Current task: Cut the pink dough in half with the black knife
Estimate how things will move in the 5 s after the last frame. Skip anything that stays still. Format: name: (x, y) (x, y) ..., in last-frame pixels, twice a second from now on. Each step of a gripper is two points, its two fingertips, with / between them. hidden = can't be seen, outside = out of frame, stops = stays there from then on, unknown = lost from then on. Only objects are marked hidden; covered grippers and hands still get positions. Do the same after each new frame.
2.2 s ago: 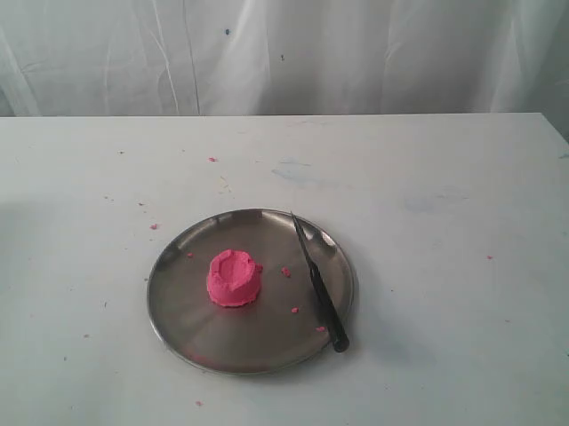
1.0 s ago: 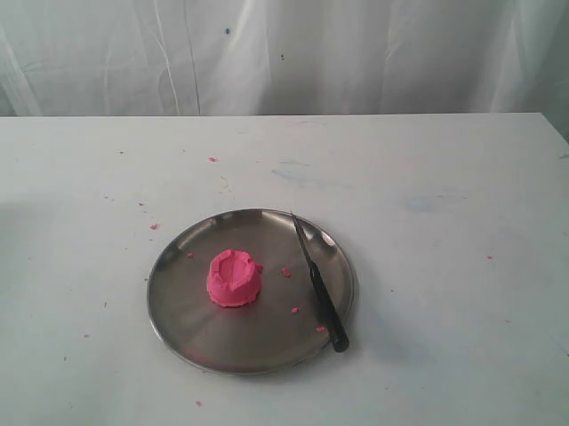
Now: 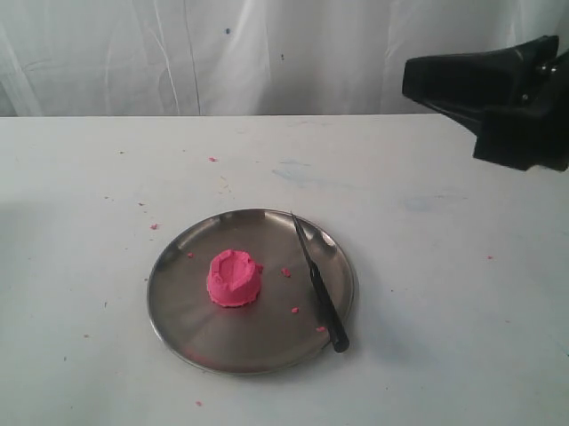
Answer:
right gripper: (476, 149)/(405, 80) outside outside outside outside (391, 312)/(387, 295) (360, 300)/(371, 285) (313, 284)/(347, 273) (311, 298)/(343, 288) (311, 305)/(342, 295) (317, 307)/(337, 297)

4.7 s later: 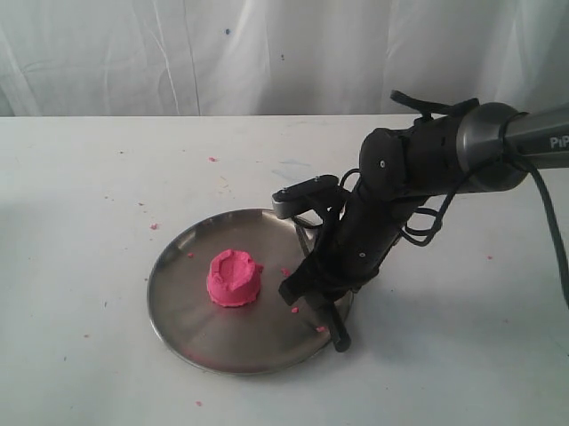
black knife: (319, 286) (307, 288) (303, 267) (304, 273) (305, 278) (306, 281) (306, 281) (306, 281) (304, 279) (304, 277) (303, 234)
right gripper: (312, 306)/(342, 296) (320, 307)/(334, 298) (310, 290)/(327, 280) (313, 292)/(334, 282) (315, 294)/(340, 285) (316, 286)/(348, 276) (311, 318)/(340, 289) (317, 324)/(342, 296) (323, 305)/(336, 292) (325, 297)/(335, 287) (320, 258)/(332, 248)

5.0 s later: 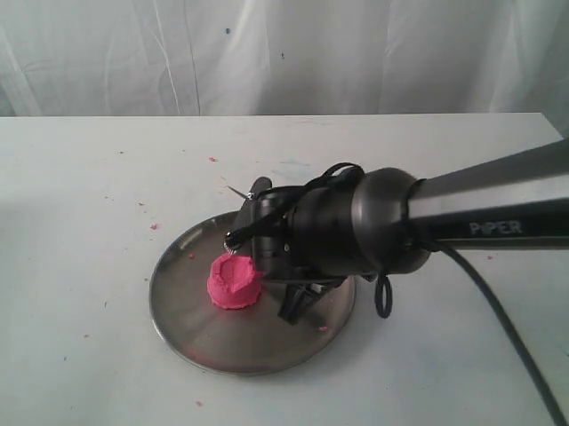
black knife: (303, 234) (292, 221) (276, 254) (259, 263) (257, 252) (247, 248) (243, 266) (250, 287) (248, 275) (245, 247) (257, 254)
left gripper: outside outside outside outside outside outside outside outside (32, 279)/(37, 262) (88, 266)/(92, 237) (129, 236)/(122, 214)
right gripper: (320, 258)/(332, 248) (320, 252)/(333, 242) (304, 289)/(317, 277) (292, 310)/(307, 295) (288, 300)/(304, 285) (276, 298)/(293, 283) (267, 316)/(285, 302) (270, 333)/(288, 318) (271, 322)/(289, 308) (270, 300)/(289, 285) (280, 303)/(298, 288)

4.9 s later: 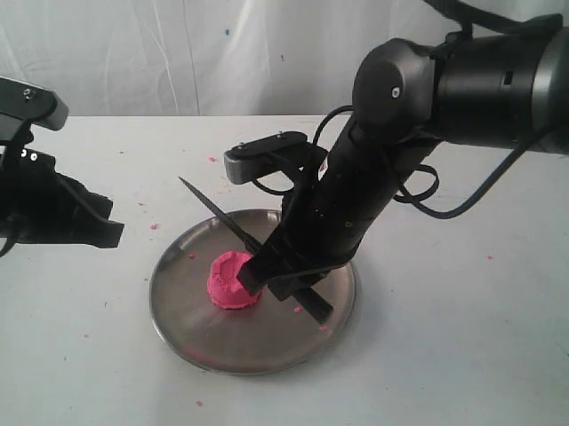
black knife: (256, 249) (259, 271) (260, 278) (259, 284) (258, 284) stops
left gripper: (120, 234)/(110, 210) (164, 241)/(168, 230) (190, 210)/(194, 201) (213, 224)/(217, 215) (213, 223)/(216, 214) (213, 223)/(215, 214) (213, 231)/(216, 222) (214, 239)/(217, 230) (216, 238)/(219, 228) (219, 237)/(222, 227) (221, 242)/(225, 233)
right gripper: (280, 299)/(298, 285) (281, 317)/(299, 303) (284, 324)/(301, 310) (283, 331)/(300, 317) (280, 331)/(297, 317) (276, 331)/(294, 318) (276, 334)/(294, 320) stops

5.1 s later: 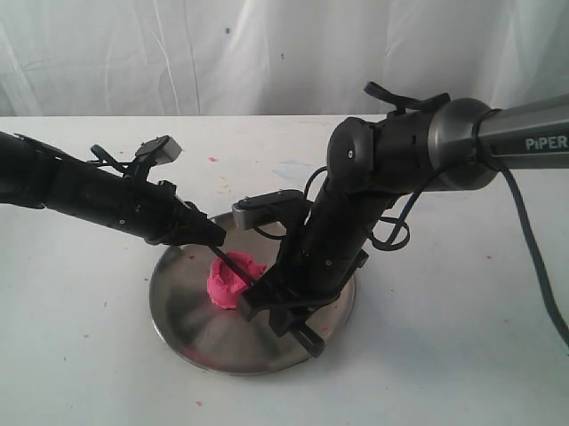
black knife: (257, 288) (257, 289) (256, 289) (256, 289) (256, 293) (256, 295) (256, 296) (255, 299) (256, 302) (258, 304) (259, 306)
left gripper: (221, 242)/(225, 233) (223, 243)/(226, 234) (224, 245)/(227, 236) (224, 246)/(228, 237) (224, 247)/(228, 237) (224, 250)/(228, 240) (222, 254)/(226, 245) (219, 258)/(224, 249) (216, 252)/(220, 243) (208, 230)/(211, 220) (200, 207)/(202, 198)
right gripper: (278, 335)/(296, 322) (277, 335)/(295, 322) (277, 334)/(294, 321) (276, 334)/(294, 321) (277, 342)/(295, 328) (277, 343)/(295, 330) (277, 342)/(295, 329) (276, 343)/(294, 330) stops

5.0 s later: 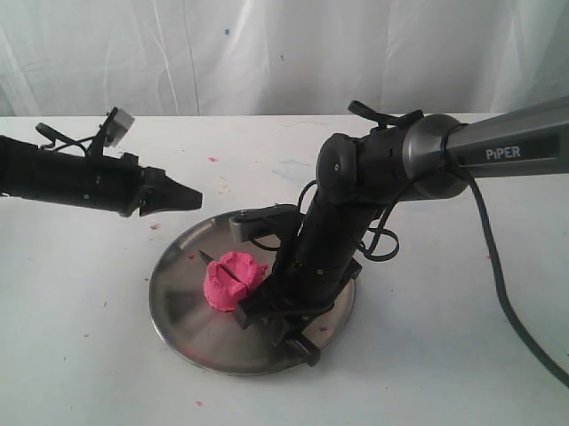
black knife: (260, 306) (262, 309) (266, 312) (277, 321) (294, 322) (311, 327) (321, 331) (328, 331) (334, 338) (332, 343) (325, 345)
pink dough: (234, 281) (234, 281) (234, 281) (238, 284) (252, 285) (263, 288) (268, 291) stops
round metal plate: (252, 291) (252, 291) (253, 291) (256, 295) (268, 297) (279, 302) (283, 306) stops
left gripper: (199, 206)/(201, 196) (104, 194)/(125, 170) (17, 186)/(55, 147) (25, 202)/(68, 161) stops
right gripper: (275, 347)/(293, 334) (279, 349)/(297, 336) (285, 353)/(303, 340) (296, 367)/(314, 355) (314, 368)/(333, 355) (334, 371)/(353, 359) (346, 374)/(365, 361) (351, 375)/(370, 363) (357, 387)/(376, 374) (353, 394)/(373, 380) (347, 397)/(366, 383)

